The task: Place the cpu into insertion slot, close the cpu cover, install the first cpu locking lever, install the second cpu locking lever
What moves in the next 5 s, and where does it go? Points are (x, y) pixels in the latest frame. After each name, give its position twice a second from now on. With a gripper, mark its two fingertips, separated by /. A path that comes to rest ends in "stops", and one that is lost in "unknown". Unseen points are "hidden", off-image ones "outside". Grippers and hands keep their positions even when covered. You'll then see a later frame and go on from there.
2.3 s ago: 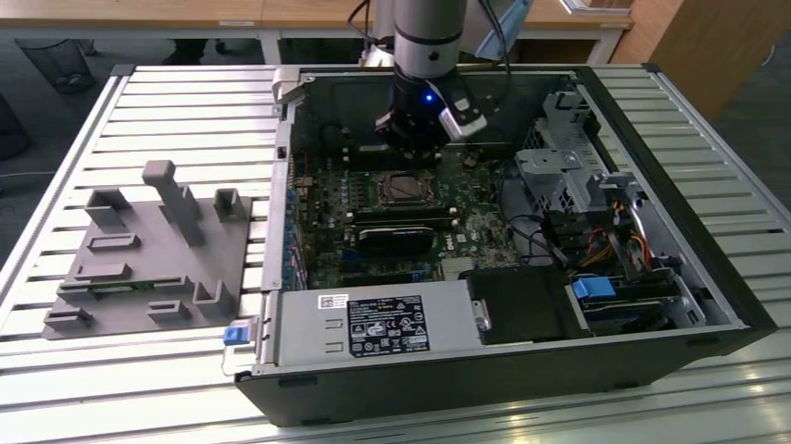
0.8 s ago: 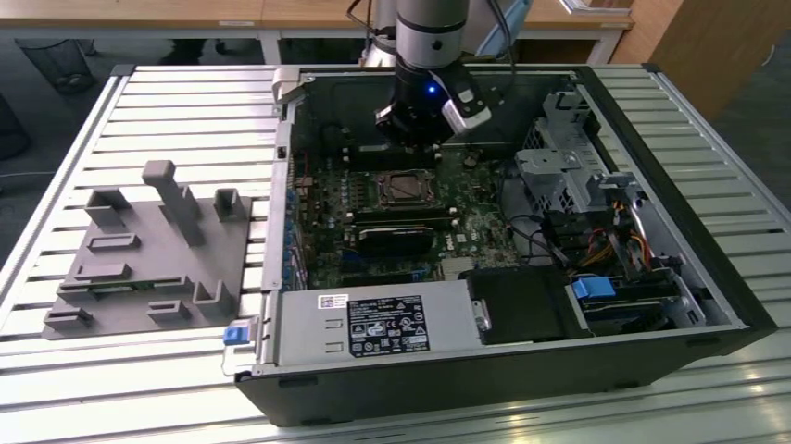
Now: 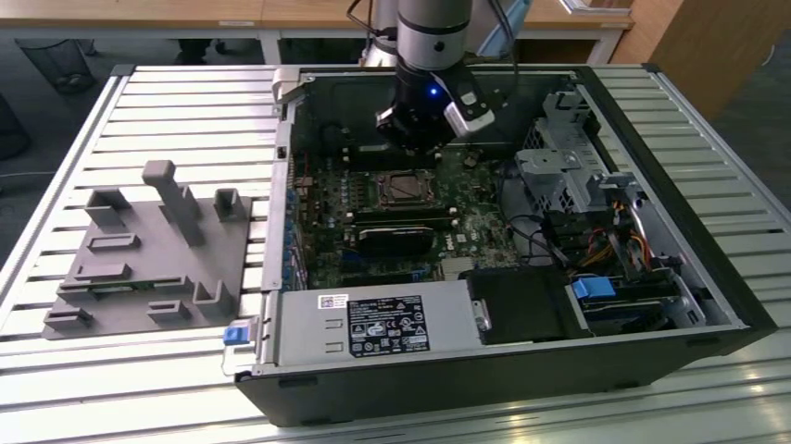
metal cpu locking lever: (433, 194) (433, 194) (433, 194) (433, 194) (433, 194) (432, 194) (431, 193) (428, 192) (425, 192) (419, 192) (415, 194)
gripper: (418, 174)/(418, 174) (420, 181)/(419, 181) (421, 186)/(420, 187) (421, 186)/(421, 186) (422, 188)/(421, 188) (423, 194)/(423, 194) (423, 198)/(422, 198) (421, 198)/(420, 198) (420, 202)/(420, 202) (409, 203)/(408, 203) (403, 206)/(402, 206)

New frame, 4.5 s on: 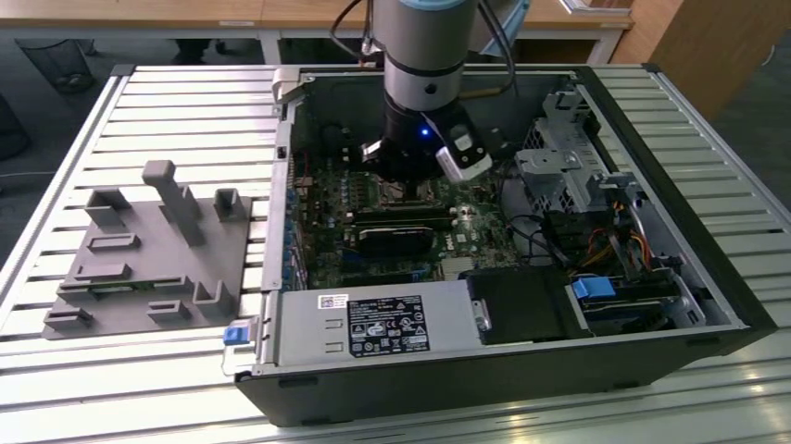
metal cpu locking lever: (419, 192) (415, 194) (413, 196) (412, 197) (409, 199) (407, 201) (407, 202) stops
gripper: (409, 203)/(408, 203) (403, 206)/(402, 206) (402, 209)/(401, 209) (399, 210)/(399, 210) (395, 211)/(394, 211) (391, 214)/(391, 214) (390, 215)/(390, 216) (388, 216)/(387, 216) stops

